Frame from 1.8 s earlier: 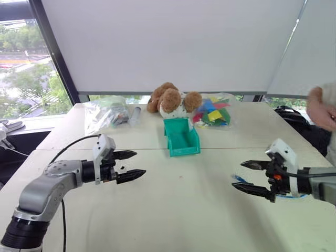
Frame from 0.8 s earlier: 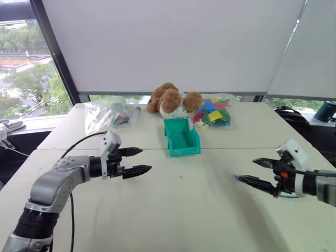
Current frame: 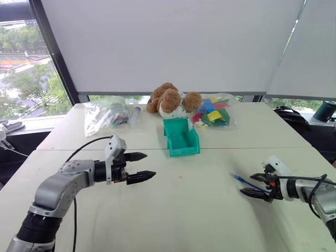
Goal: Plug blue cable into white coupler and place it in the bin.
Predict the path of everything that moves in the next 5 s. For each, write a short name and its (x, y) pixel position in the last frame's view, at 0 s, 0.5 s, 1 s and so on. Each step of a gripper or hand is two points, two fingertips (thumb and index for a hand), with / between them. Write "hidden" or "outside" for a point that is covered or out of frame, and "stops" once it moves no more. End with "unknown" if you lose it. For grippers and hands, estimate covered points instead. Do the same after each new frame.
blue network cable: (269, 191) (252, 192) (216, 192) (191, 190) (187, 181) (182, 172) (199, 149) (205, 149) (206, 140) (202, 127) (197, 121)
left gripper: (148, 155)/(156, 173) (147, 155)/(156, 172) (152, 164)/(158, 184) (158, 173)/(161, 195) (158, 175)/(160, 188) (158, 176)/(160, 180) (170, 160)/(172, 164) (175, 159)/(177, 163) (172, 157)/(175, 166) (141, 150)/(151, 164) (114, 158)/(128, 170)
right gripper: (249, 176)/(239, 190) (232, 181)/(229, 185) (197, 184)/(198, 191) (177, 183)/(178, 199) (191, 183)/(185, 196) (204, 182)/(193, 194) (183, 158)/(179, 162) (176, 153)/(174, 155) (173, 150)/(172, 152) (170, 146)/(169, 148) (164, 146)/(164, 148)

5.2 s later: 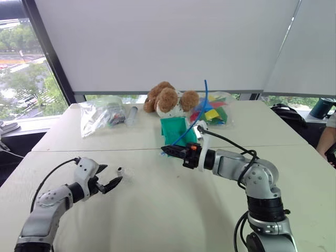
blue network cable: (195, 121) (199, 121) (198, 126) (182, 144) (178, 153) (176, 160) (174, 161) (172, 162) (167, 163) (182, 107) (177, 105)
white coupler: (120, 171) (121, 170) (167, 178) (181, 190) (181, 190) (180, 190) (178, 191) (176, 192) (175, 194) (175, 149) (177, 140)
left gripper: (108, 165)/(123, 176) (123, 166)/(130, 169) (170, 177)/(173, 183) (182, 187)/(186, 195) (182, 187)/(186, 195) (181, 187)/(185, 195) (179, 188)/(183, 196) (177, 189)/(180, 197) (171, 182)/(173, 201) (154, 167)/(160, 186) (142, 159)/(153, 174)
right gripper: (161, 147)/(161, 149) (164, 146)/(164, 149) (181, 163)/(180, 166) (177, 175)/(176, 179) (177, 178)/(177, 183) (176, 182)/(176, 186) (173, 182)/(174, 186) (171, 183)/(172, 187) (170, 184)/(170, 189) (174, 139)/(174, 143) (176, 125)/(173, 128)
human hand: outside outside (317, 150)/(308, 145) (331, 141)/(321, 139) (331, 143)/(325, 139) (329, 143)/(322, 139) (323, 143)/(318, 140) (319, 144)/(314, 140) (320, 144)/(316, 141) (324, 142)/(320, 138) (323, 139)/(319, 135)

